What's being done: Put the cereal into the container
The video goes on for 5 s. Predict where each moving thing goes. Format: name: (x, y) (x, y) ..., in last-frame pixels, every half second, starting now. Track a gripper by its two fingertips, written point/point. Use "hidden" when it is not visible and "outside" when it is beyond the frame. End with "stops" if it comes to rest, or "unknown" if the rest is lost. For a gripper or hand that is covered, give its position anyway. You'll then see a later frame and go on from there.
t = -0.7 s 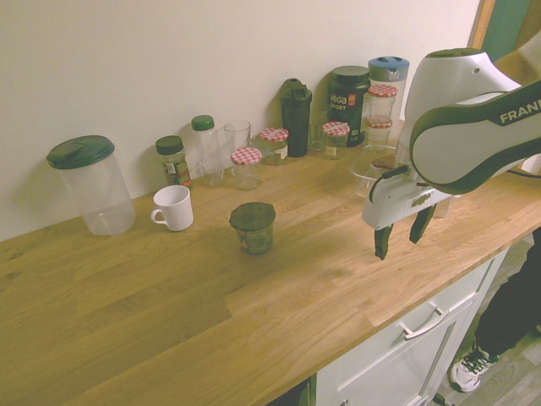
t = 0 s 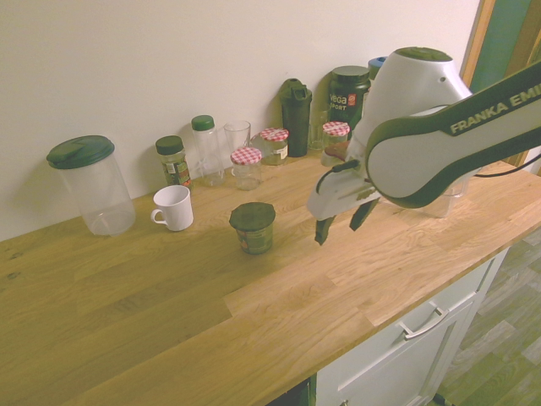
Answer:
dark green cereal cup: (253, 228) (253, 228) (253, 228) (251, 228) (249, 229) (260, 200) (320, 160) (369, 149) (396, 156) (403, 158) (405, 170)
Franka robot gripper: (320, 244)/(353, 230) (287, 247)/(319, 233) (254, 250)/(285, 236) (240, 248)/(271, 236) (239, 247)/(267, 236) (250, 219)/(278, 209) (310, 177)/(337, 170) (358, 164)/(385, 159) (383, 169)/(411, 166) (389, 171)/(417, 168) (390, 180)/(420, 178)

